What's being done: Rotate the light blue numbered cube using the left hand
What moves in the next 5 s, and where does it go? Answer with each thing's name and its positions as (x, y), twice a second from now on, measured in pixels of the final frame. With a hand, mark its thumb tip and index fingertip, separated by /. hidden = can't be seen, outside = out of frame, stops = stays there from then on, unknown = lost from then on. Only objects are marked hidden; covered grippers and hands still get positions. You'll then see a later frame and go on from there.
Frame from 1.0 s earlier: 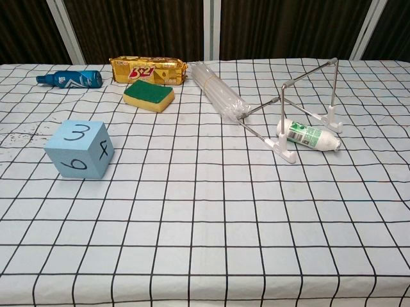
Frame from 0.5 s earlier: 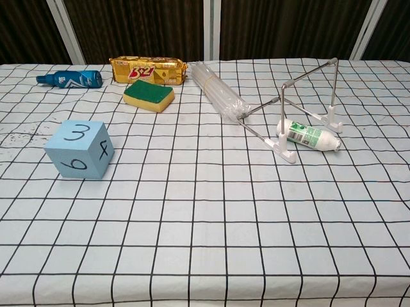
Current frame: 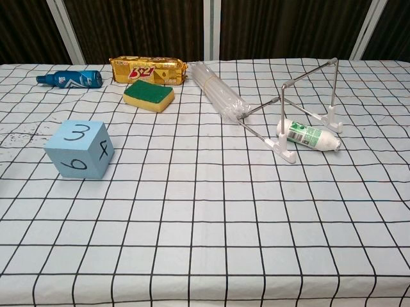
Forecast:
light blue numbered cube: (79, 149) (79, 149) (79, 149) (78, 148) (77, 147) (77, 147) (79, 145) (85, 139) (86, 135) (90, 132) (95, 128)
left five-fingered robot hand: outside (0, 206)/(47, 166) (17, 203)/(63, 164) (5, 190)/(50, 157) (1, 173)/(37, 139) (0, 189)/(32, 154) (7, 177)/(54, 153) (17, 162)/(61, 143) (18, 142)/(59, 128) (26, 134)/(65, 123) (40, 124)/(74, 114)

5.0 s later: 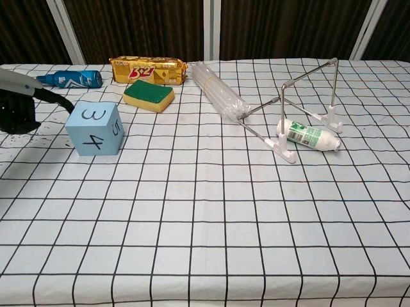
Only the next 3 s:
light blue numbered cube: (95, 128) (102, 128) (116, 133) (124, 138) (124, 141) (129, 140) (129, 140)
left five-fingered robot hand: (40, 124)/(74, 114) (56, 117)/(88, 108) (82, 118)/(113, 108) (98, 121)/(131, 111) (96, 122)/(130, 114) (108, 119)/(143, 114) (71, 63)/(104, 39)

